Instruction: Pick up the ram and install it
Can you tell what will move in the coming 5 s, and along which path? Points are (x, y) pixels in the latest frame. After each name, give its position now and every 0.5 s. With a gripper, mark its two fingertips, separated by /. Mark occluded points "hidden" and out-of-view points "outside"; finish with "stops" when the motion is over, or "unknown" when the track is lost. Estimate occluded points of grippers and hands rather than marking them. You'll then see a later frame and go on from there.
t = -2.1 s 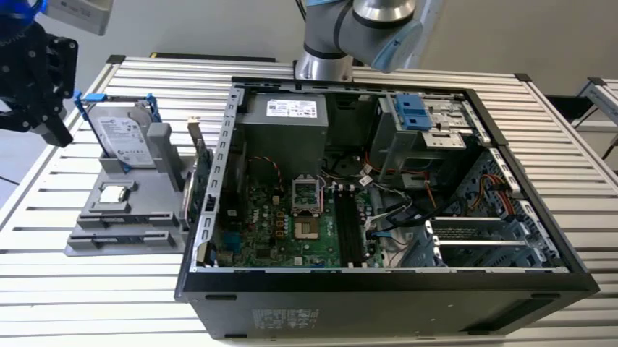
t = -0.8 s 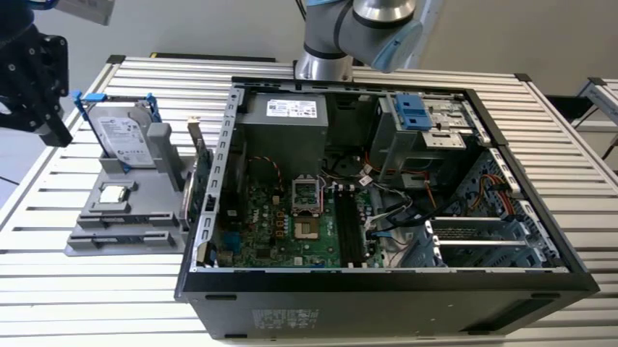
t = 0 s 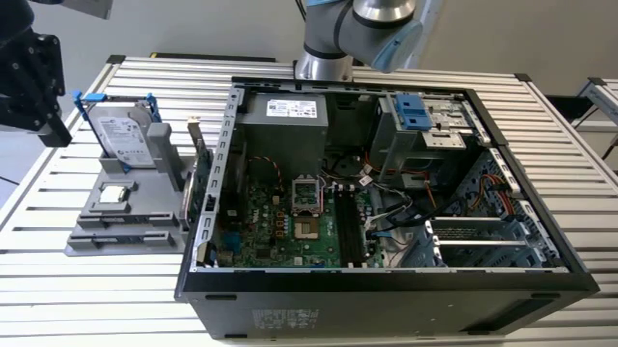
gripper: (60, 143)/(60, 143) (60, 143)/(60, 143) (60, 143)/(60, 143) (60, 143)/(60, 143) (63, 113)/(44, 162) (63, 109)/(41, 165) (63, 109)/(42, 165) (64, 109)/(41, 165) (67, 110)/(39, 166) (69, 112)/(39, 168) (71, 113)/(40, 170)

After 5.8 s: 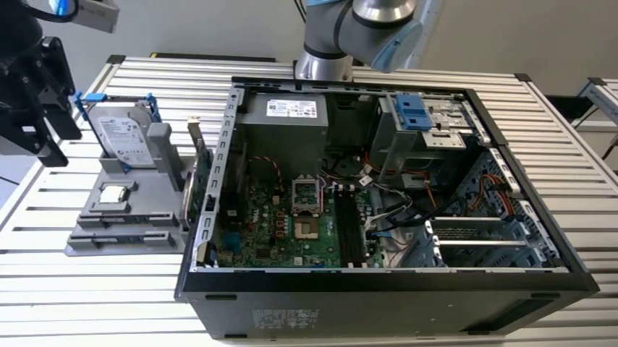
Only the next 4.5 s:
gripper: (74, 118)/(44, 174) (76, 120)/(46, 177) (78, 123)/(48, 179) (80, 125)/(49, 181) (81, 127)/(51, 183) (82, 130)/(53, 186) (84, 133)/(54, 189) (85, 136)/(56, 191) (87, 138)/(58, 193) (89, 140)/(60, 196)

